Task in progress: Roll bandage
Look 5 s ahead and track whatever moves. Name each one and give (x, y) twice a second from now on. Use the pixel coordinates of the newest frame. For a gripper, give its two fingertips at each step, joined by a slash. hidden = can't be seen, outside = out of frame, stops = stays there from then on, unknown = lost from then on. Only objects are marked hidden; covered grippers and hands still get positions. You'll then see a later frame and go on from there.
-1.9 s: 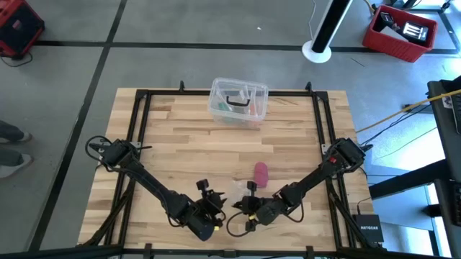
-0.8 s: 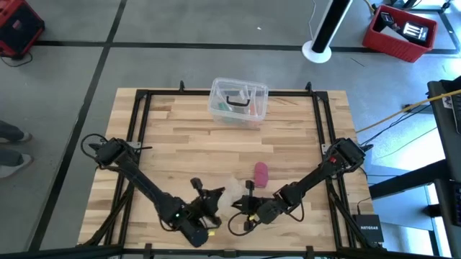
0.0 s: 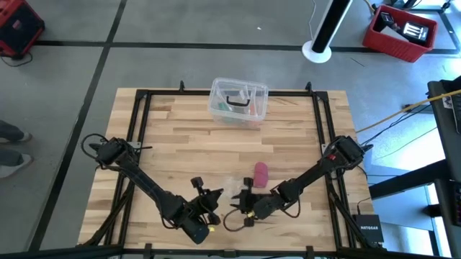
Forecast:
clear zip bag: (232, 189) (230, 190) (229, 190) (228, 190) (228, 190) (228, 190) (228, 189) (229, 189) (228, 190) (226, 193) (223, 196)
robot's left gripper: (223, 190)/(223, 190) (223, 188)/(223, 188) (222, 197)/(222, 197) (222, 207)/(222, 207) (221, 201)/(221, 202) (222, 199)/(222, 199) (224, 199)/(224, 199) (225, 196)/(225, 196) (227, 199)/(227, 199) (225, 201)/(225, 201) (219, 205)/(219, 205)
robot's right gripper: (230, 205)/(230, 200) (228, 222)/(226, 208) (232, 205)/(230, 193) (228, 188)/(227, 179) (233, 181)/(232, 172) (248, 192)/(246, 183) (229, 215)/(226, 205) (227, 208)/(223, 199) (231, 198)/(228, 189) (220, 204)/(219, 193) (221, 203)/(222, 192)

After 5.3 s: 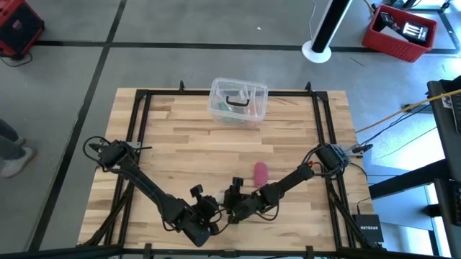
pink bandage roll: (261, 175) (261, 175) (259, 175) (258, 175) (257, 175) (253, 184) (247, 205) (240, 204) (234, 202) (229, 204) (229, 200)
clear zip bag: (223, 196) (223, 193) (220, 191) (218, 189) (216, 187) (217, 184) (222, 180) (229, 188) (230, 197) (225, 199) (224, 198)
robot's left gripper: (219, 205)/(219, 205) (221, 201)/(221, 201) (222, 200)/(222, 200) (222, 200)/(222, 200) (223, 202)/(223, 202) (224, 200)/(224, 200) (231, 192)/(231, 192) (233, 200)/(233, 200) (235, 204)/(235, 204) (235, 209)/(235, 209) (233, 205)/(233, 205)
robot's right gripper: (221, 202)/(222, 192) (221, 202)/(223, 191) (235, 206)/(236, 194) (257, 176)/(268, 166) (254, 181)/(264, 174) (261, 184)/(263, 181) (247, 211)/(247, 207) (245, 202)/(246, 198) (236, 209)/(237, 205) (228, 209)/(230, 201) (232, 218)/(234, 203)

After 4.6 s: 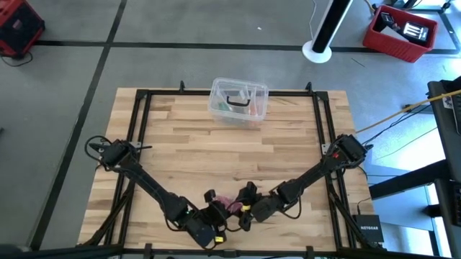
pink bandage roll: (228, 204) (229, 199) (228, 188) (219, 177) (224, 177) (226, 174) (225, 172) (225, 181) (228, 192) (231, 193) (233, 194)
clear zip bag: (224, 199) (224, 198) (223, 191) (216, 179) (220, 175) (222, 171) (221, 169) (222, 180) (227, 193) (229, 193) (232, 193)
robot's left gripper: (235, 209)/(235, 210) (232, 203)/(232, 203) (234, 196)/(234, 197) (225, 186)/(225, 186) (229, 184)/(229, 184) (230, 179)/(230, 179) (230, 180)/(230, 180) (226, 189)/(226, 189) (210, 201)/(210, 208) (233, 192)/(234, 197) (222, 196)/(222, 200)
robot's right gripper: (228, 211)/(231, 201) (233, 214)/(235, 199) (250, 200)/(250, 183) (257, 194)/(258, 177) (251, 208)/(252, 192) (226, 207)/(229, 191) (226, 187)/(228, 182) (237, 191)/(237, 190) (243, 195)/(243, 194) stops

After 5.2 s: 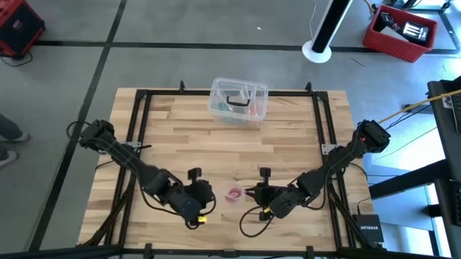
robot's left gripper: (214, 194)/(214, 198) (210, 191)/(211, 194) (217, 187)/(218, 190) (209, 195)/(210, 199) (210, 191)/(211, 199) (236, 194)/(236, 202) (244, 196)/(244, 207) stops

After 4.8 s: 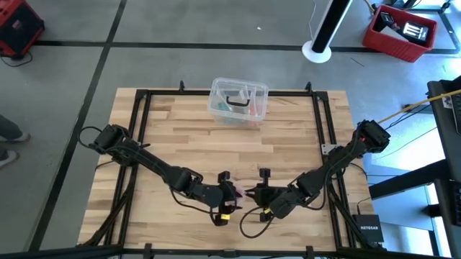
robot's left gripper: (242, 196)/(242, 206) (240, 197)/(239, 207) (243, 191)/(243, 202) (241, 190)/(241, 200) (242, 187)/(241, 197) (241, 190)/(241, 199) (238, 196)/(238, 196) (238, 200)/(238, 200) (238, 200)/(238, 201) (245, 193)/(245, 199) (247, 190)/(248, 197)
robot's right gripper: (245, 193)/(245, 192) (245, 193)/(245, 192) (245, 195)/(245, 193) (245, 195)/(245, 193) (245, 197)/(245, 195) (243, 197)/(243, 195) (257, 203)/(255, 192) (249, 205)/(249, 196) (243, 200)/(243, 200) (244, 196)/(244, 196) (243, 194)/(243, 194)

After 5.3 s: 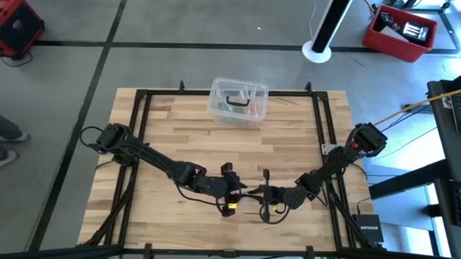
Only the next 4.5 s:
pink bandage roll: (231, 195) (230, 194) (239, 198) (242, 200) (236, 198) (235, 191) (234, 184) stops
clear zip bag: (233, 195) (232, 194) (239, 198) (241, 199) (235, 197) (234, 187) (236, 181) stops
robot's left gripper: (247, 188)/(247, 195) (247, 191)/(247, 192) (241, 194)/(241, 195) (228, 197)/(228, 198) (217, 201)/(217, 204) (213, 173)/(214, 182) (211, 146)/(213, 153) (209, 118)/(211, 124) (203, 94)/(206, 97) (211, 97)/(213, 100)
robot's right gripper: (243, 194)/(243, 194) (243, 194)/(243, 194) (244, 195)/(244, 195) (246, 194)/(246, 194) (248, 192)/(248, 192) (248, 180)/(248, 180) (247, 166)/(249, 158) (263, 120)/(267, 108) (267, 106)/(273, 102) (262, 106)/(267, 102)

